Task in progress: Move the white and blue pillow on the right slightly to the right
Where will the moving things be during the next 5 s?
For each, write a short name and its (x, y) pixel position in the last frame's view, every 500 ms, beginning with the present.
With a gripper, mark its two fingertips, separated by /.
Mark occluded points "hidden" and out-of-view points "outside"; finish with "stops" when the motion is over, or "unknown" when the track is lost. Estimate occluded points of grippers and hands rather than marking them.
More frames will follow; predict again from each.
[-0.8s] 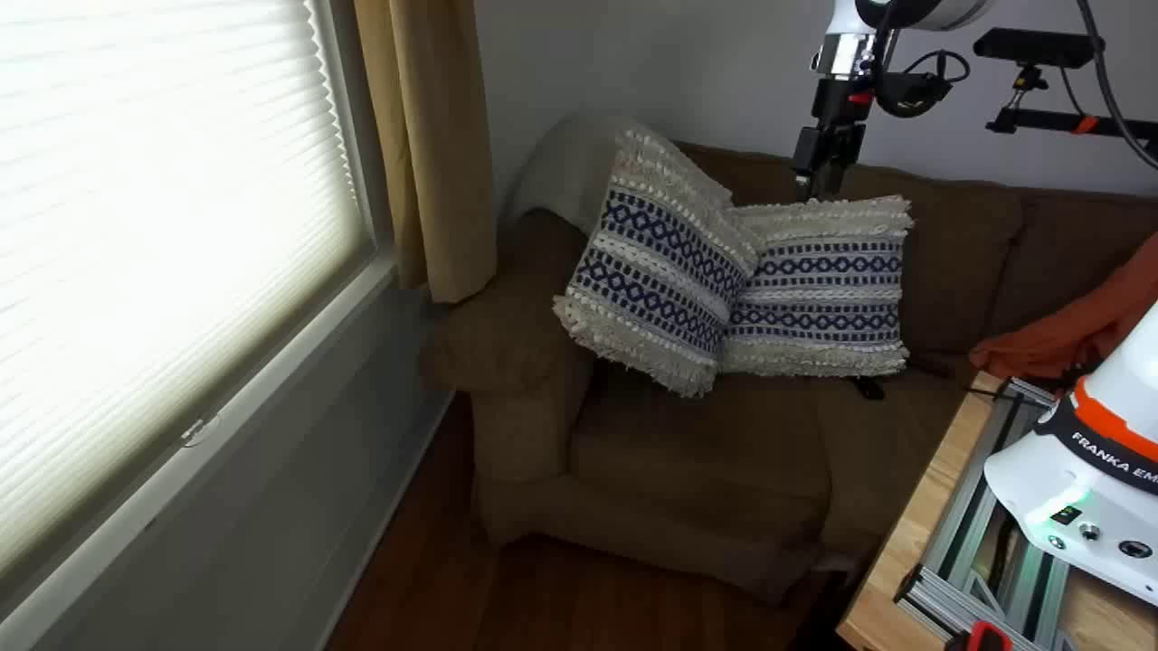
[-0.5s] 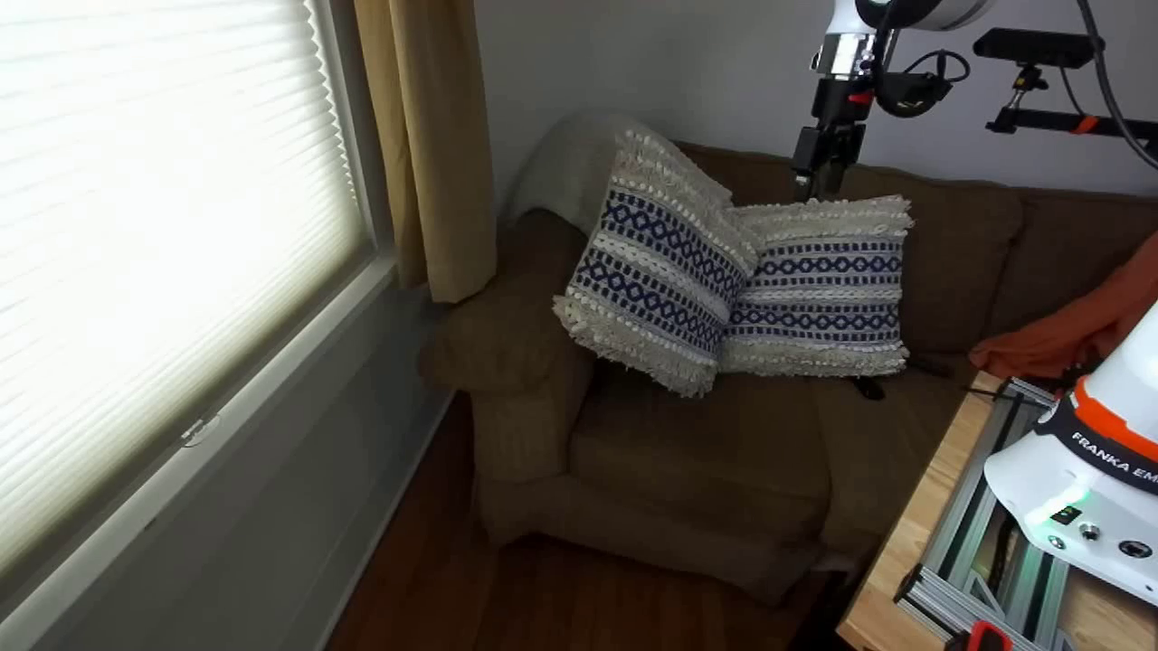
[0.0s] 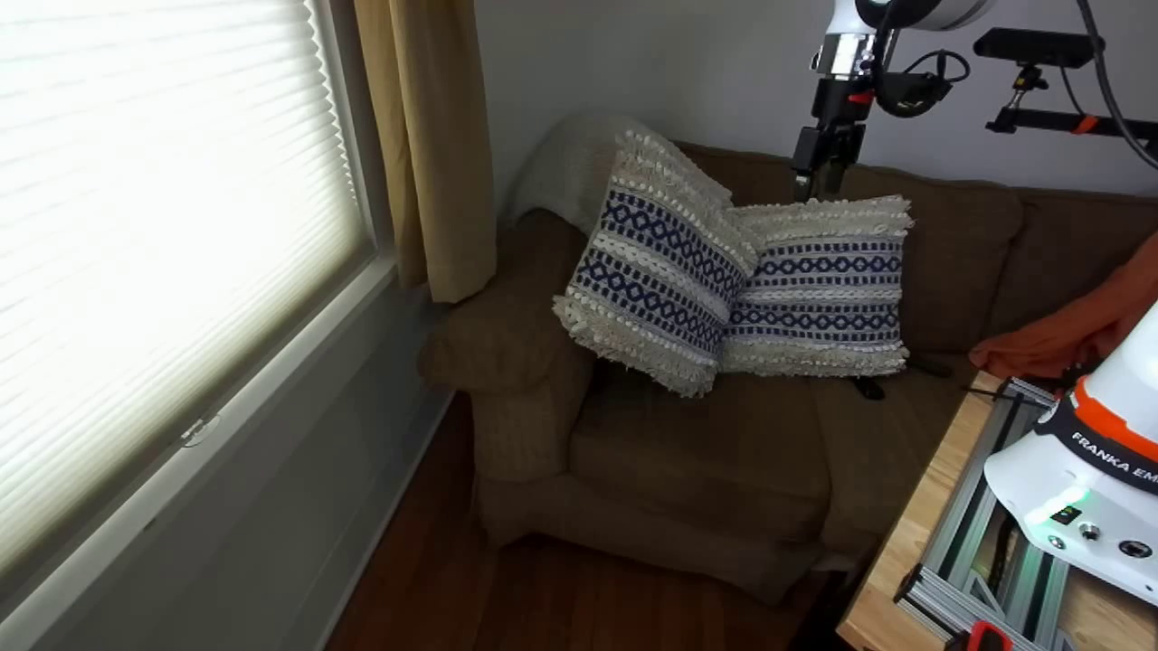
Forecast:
gripper: (830, 194)/(803, 202) (818, 186)/(789, 196) (813, 173)/(794, 196) (796, 191)/(797, 211) (794, 201)/(798, 218) (787, 196)/(792, 214) (775, 196)/(781, 214) (769, 209)/(774, 227) (768, 208)/(770, 228) (767, 211)/(767, 231) (775, 220)/(774, 229)

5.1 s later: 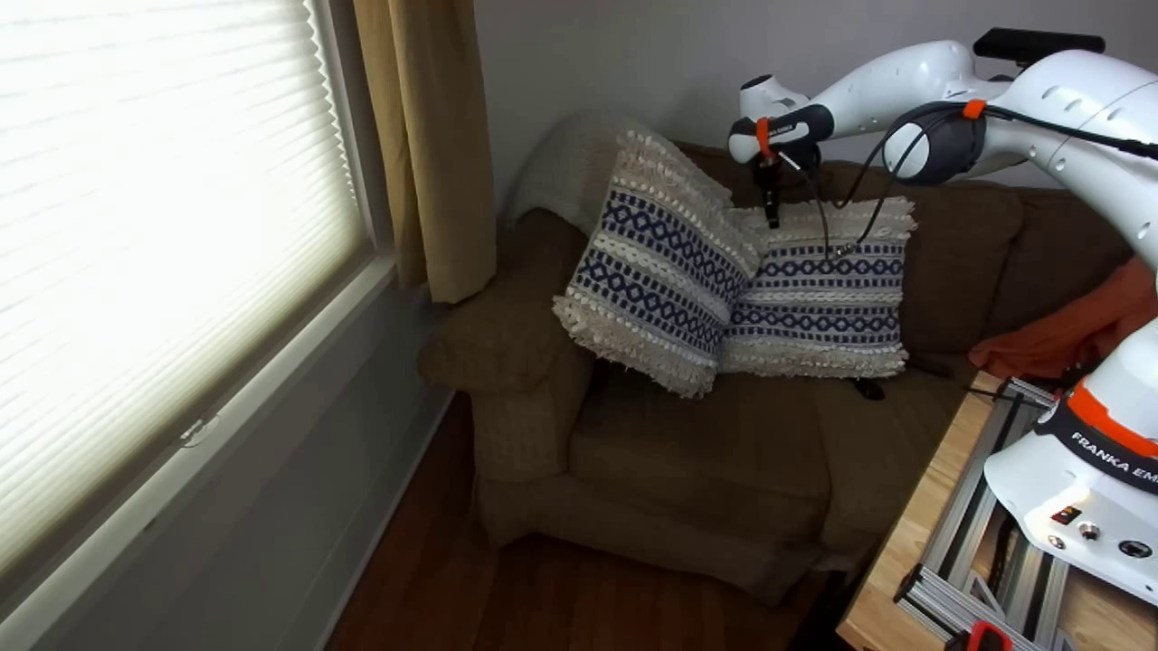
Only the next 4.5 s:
white and blue patterned pillow: (812, 289) (821, 289) (841, 286) (862, 283) stops
gripper: (777, 220)/(776, 228) (796, 217)/(795, 220) (844, 208)/(842, 211) (891, 197)/(890, 201) (885, 194)/(884, 198) (842, 173)/(839, 188) (780, 171)/(779, 189) (760, 165)/(758, 172) (763, 146)/(750, 145) (776, 126)/(749, 124)

